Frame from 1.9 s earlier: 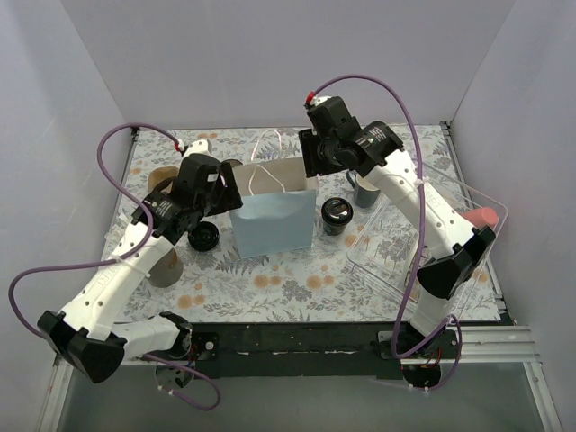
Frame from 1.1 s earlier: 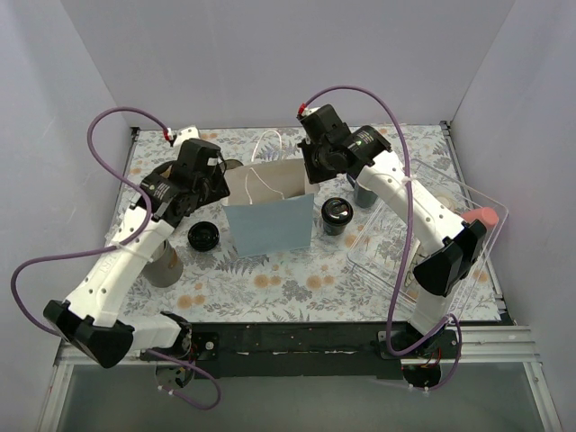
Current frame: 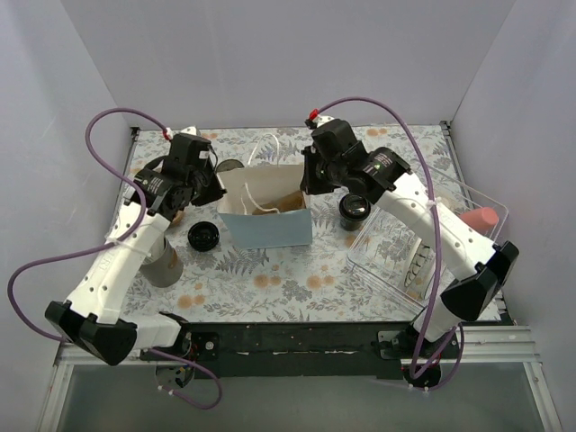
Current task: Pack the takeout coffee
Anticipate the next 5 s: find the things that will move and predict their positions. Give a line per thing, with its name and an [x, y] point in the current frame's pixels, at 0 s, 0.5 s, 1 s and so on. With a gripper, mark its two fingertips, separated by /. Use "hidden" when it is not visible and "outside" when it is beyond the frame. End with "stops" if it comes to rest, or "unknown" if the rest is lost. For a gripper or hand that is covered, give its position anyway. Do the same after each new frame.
light blue paper bag: [266, 206] [272, 191] [268, 201] [265, 214] stops
dark coffee cup with black lid: [354, 212] [354, 212] [354, 212] [354, 212] [354, 212] [354, 212] [354, 212] [354, 212] [354, 211] [351, 186] [341, 136]
robot's left gripper: [220, 191]/[222, 191] [224, 181]/[226, 180] [226, 191]/[228, 190] [213, 185]/[231, 179] [203, 194]/[233, 185] [195, 190]/[232, 179] [191, 190]/[229, 179] [187, 185]/[224, 174] [188, 191]/[222, 181] [200, 201]/[224, 193] [202, 195]/[218, 188]
robot's right gripper: [302, 184]/[302, 184] [296, 160]/[296, 160] [308, 186]/[308, 186] [306, 176]/[317, 175] [346, 156]/[368, 155] [346, 201]/[375, 196] [342, 206]/[369, 200] [344, 205]/[369, 199] [346, 208]/[368, 202] [343, 179]/[367, 175] [344, 135]/[368, 127]

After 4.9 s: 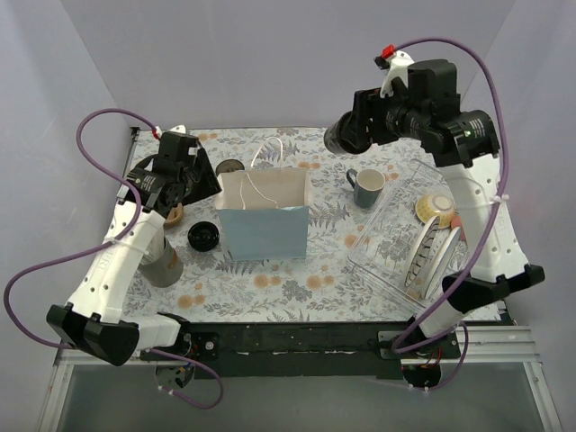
light blue paper bag: [265, 214] [265, 214] [276, 213] [273, 215] [272, 217] [274, 219] [276, 222] [279, 223] [280, 225] [281, 227] [283, 229]
dark coffee cup with black lid: [345, 136] [327, 137] [304, 171] [290, 213] [289, 228] [293, 230] [298, 230] [294, 230] stops
robot's left gripper: [202, 193]/[218, 186] [215, 189]/[219, 187] [231, 184]/[233, 183] [235, 182]/[238, 182] [210, 203]/[227, 200] [212, 211]/[230, 209] [231, 221]/[233, 221] [233, 228]/[240, 229] [232, 232]/[242, 232] [229, 227]/[242, 227] [238, 224]/[239, 224]
robot's right gripper: [344, 133]/[369, 127] [330, 139]/[352, 127] [300, 178]/[318, 158] [287, 219]/[301, 194] [285, 239]/[299, 213] [297, 243]/[311, 217] [299, 241]/[313, 216] [294, 237]/[305, 211] [294, 241]/[303, 215] stops

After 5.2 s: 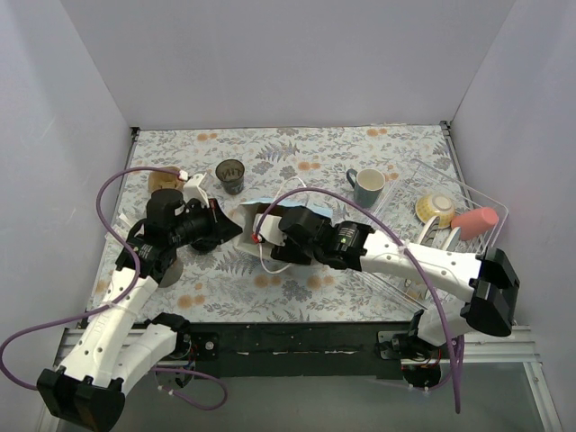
light blue paper bag: [284, 230] [286, 230] [286, 230] [287, 228] [288, 227] [290, 226] [291, 225] [292, 224] [291, 222] [290, 220] [287, 218]
dark coffee cup with black lid: [293, 235] [293, 233] [294, 232] [298, 229] [301, 227] [304, 226] [306, 223] [305, 219] [304, 215] [302, 211] [300, 207]
robot's right gripper: [295, 246]/[301, 220] [297, 242]/[303, 218] [297, 240]/[303, 216] [304, 236]/[308, 211] [310, 231]/[313, 206] [310, 232]/[312, 207] [309, 232]/[310, 208] [311, 232]/[311, 208] [307, 227]/[308, 204] [300, 221]/[301, 198] [295, 219]/[299, 197]

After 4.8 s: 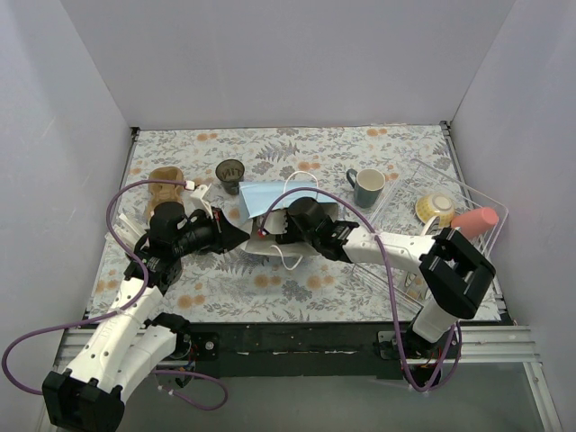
light blue paper bag: [288, 219] [286, 217] [284, 216] [284, 217] [285, 214] [287, 209] [286, 208] [284, 221] [282, 228] stops
dark coffee cup with black lid: [301, 208] [299, 205] [297, 204] [298, 204] hidden hidden hidden hidden [303, 236] hidden hidden
robot's left gripper: [249, 235]/[250, 235] [249, 234]/[251, 235] [249, 234]/[250, 234] [249, 234]/[251, 234] [249, 231]/[250, 231] [249, 218]/[250, 218] [248, 202]/[250, 201] [238, 187]/[252, 182] [212, 170]/[236, 163] [163, 191]/[191, 176] [156, 228]/[175, 216]
robot's right gripper: [297, 220]/[300, 198] [294, 218]/[298, 196] [291, 216]/[296, 194] [294, 223]/[300, 196] [295, 225]/[300, 196] [292, 223]/[295, 193] [288, 214]/[292, 188] [284, 190]/[291, 166] [281, 168]/[294, 144] [291, 158]/[311, 137] [312, 180]/[331, 159]

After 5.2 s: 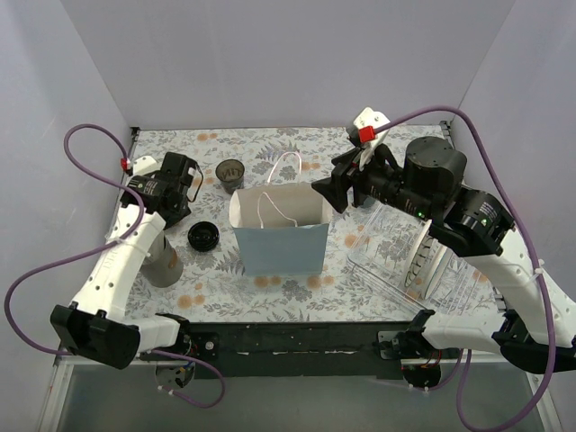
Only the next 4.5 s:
white wrapped straw: hidden hidden hidden hidden [159, 185] [192, 200] [225, 214] [246, 225] stops
robot's left gripper: [153, 227]/[170, 216] [155, 216]/[167, 210] [155, 214]/[157, 213] [141, 169]/[143, 168] [126, 143]/[128, 142] [198, 129]/[200, 128] [225, 176]/[226, 176] [222, 172]/[243, 166] [219, 165]/[242, 169] [218, 176]/[239, 182]
robot's right gripper: [312, 182]/[331, 161] [316, 186]/[334, 163] [320, 187]/[339, 164] [325, 186]/[344, 163] [341, 181]/[362, 159] [342, 178]/[364, 158] [340, 182]/[362, 163] [331, 192]/[355, 177] [325, 190]/[355, 177] [322, 192]/[352, 184]

